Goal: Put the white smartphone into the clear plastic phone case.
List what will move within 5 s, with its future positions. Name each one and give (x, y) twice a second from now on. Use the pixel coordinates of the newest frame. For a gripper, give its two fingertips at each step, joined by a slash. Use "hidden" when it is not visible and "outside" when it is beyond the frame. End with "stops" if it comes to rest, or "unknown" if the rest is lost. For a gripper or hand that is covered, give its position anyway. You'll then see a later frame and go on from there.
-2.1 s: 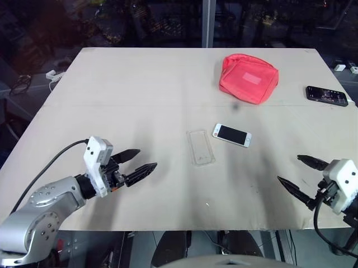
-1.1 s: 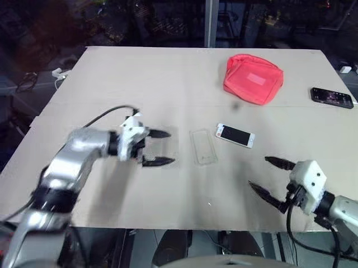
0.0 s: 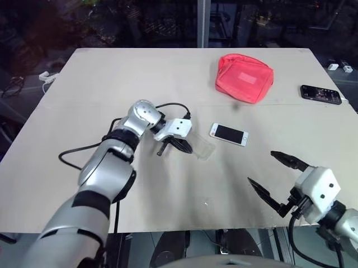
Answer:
clear plastic phone case: (197, 145) (183, 152) (185, 160) (192, 159) (199, 157) (203, 158) stops
white smartphone: (229, 134) (226, 134) (229, 134) (235, 136) (234, 135) (232, 135) (229, 134) (231, 134) (230, 141) (219, 156) (216, 159)
left gripper: (192, 150)/(192, 153) (189, 155)/(190, 167) (194, 154)/(196, 176) (186, 159)/(187, 175) (199, 165)/(199, 167) (201, 160)/(203, 173) (171, 147)/(181, 173) (158, 153)/(170, 180) (148, 158)/(160, 182) (148, 161)/(160, 185) (151, 164)/(163, 187)
right gripper: (271, 152)/(248, 178) (263, 147)/(244, 170) (257, 140)/(242, 164) (252, 153)/(244, 184) (259, 150)/(248, 180) (257, 141)/(245, 167) (239, 124)/(230, 143) (233, 126)/(228, 142) (230, 132)/(227, 150) (218, 146)/(217, 167) (216, 148)/(215, 169)

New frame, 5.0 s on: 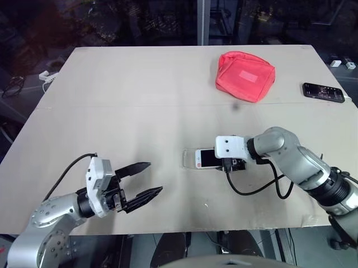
clear plastic phone case: (203, 158) (203, 158) (203, 158) (203, 158) (204, 156) (204, 153) (204, 150) (204, 147) (205, 148) (206, 150) (206, 160)
white smartphone: (216, 159) (216, 158) (215, 158) (212, 157) (208, 155) (204, 152) (204, 149) (204, 146) (205, 147) (206, 150) (206, 160)
left gripper: (151, 164)/(163, 187) (156, 161)/(167, 184) (165, 160)/(172, 175) (177, 160)/(177, 162) (182, 158)/(182, 160) (183, 157)/(183, 160) (184, 158)/(184, 160) (185, 158)/(185, 161) (185, 158)/(185, 160) (185, 156)/(185, 158) (185, 153)/(185, 156)
right gripper: (216, 148)/(215, 169) (213, 142)/(210, 165) (224, 145)/(222, 160) (240, 156)/(240, 158) (230, 156)/(229, 158) (223, 153)/(223, 155) (221, 150)/(221, 152) (219, 146)/(219, 149) (222, 147)/(221, 149) (225, 148)/(225, 150) (226, 167)/(226, 169)

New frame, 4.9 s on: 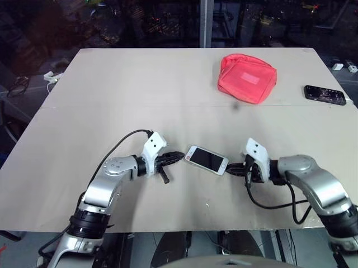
left gripper: (185, 154)/(185, 156) (184, 153)/(184, 155) (186, 153)/(186, 155) (190, 153)/(190, 155) (196, 151)/(196, 153) (190, 149)/(190, 151) (182, 145)/(182, 147) (189, 148)/(189, 150) (202, 152)/(202, 154) (203, 154)/(203, 156) (202, 155)/(202, 157)
right gripper: (225, 167)/(225, 170) (233, 165)/(233, 167) (228, 159)/(228, 161) (231, 154)/(231, 156) (233, 153)/(233, 156) (231, 156)/(231, 158) (226, 160)/(226, 162) (224, 159)/(224, 161) (228, 157)/(228, 159) (220, 156)/(220, 158) (220, 160)/(220, 162)

